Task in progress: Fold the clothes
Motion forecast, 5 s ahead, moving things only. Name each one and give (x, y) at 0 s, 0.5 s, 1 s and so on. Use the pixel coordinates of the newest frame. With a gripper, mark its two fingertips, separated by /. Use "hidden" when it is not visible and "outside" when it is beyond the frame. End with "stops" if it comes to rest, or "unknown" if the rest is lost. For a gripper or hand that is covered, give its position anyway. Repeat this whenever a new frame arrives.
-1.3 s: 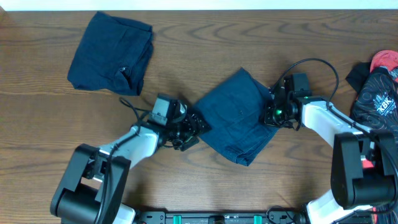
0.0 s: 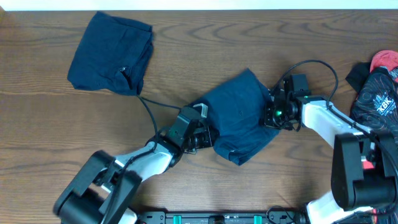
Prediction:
folded navy blue shorts: (238, 116) (187, 65) (144, 26) (133, 36) (121, 47) (114, 53) (115, 52) (113, 53) stops
robot's left gripper: (218, 133)/(218, 133) (208, 79)/(208, 79) (109, 4)/(110, 3) (110, 17)/(110, 16) (99, 48)/(102, 44) (70, 73)/(87, 55) (97, 54)/(97, 54) (93, 71)/(100, 69) (87, 75)/(117, 72) (92, 122)/(130, 120) (92, 121)/(130, 119)
robot's right gripper: (259, 122)/(259, 122) (269, 101)/(270, 102) (270, 106)/(271, 106) (270, 111)/(271, 111) (270, 113)/(271, 113) (270, 112)/(271, 112) (270, 112)/(271, 113) (269, 114)/(269, 115) (275, 100)/(278, 99) (274, 104)/(306, 92) (272, 112)/(303, 102)

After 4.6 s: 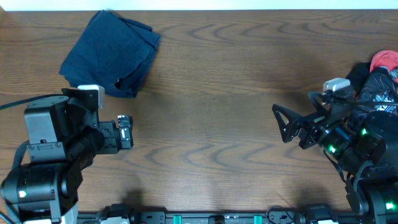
robot's left gripper: (92, 121)/(130, 119) (92, 121)/(130, 119) (91, 122)/(130, 120) (91, 122)/(130, 120) (91, 122)/(130, 120) (91, 122)/(130, 120) (90, 122)/(128, 120) (80, 120)/(123, 121) (97, 129)/(134, 130) (111, 124)/(144, 126) (113, 125)/(146, 127)
robot's right gripper: (273, 106)/(305, 95) (273, 113)/(305, 103) (289, 109)/(328, 99) (286, 125)/(323, 118) (278, 129)/(310, 122) stops

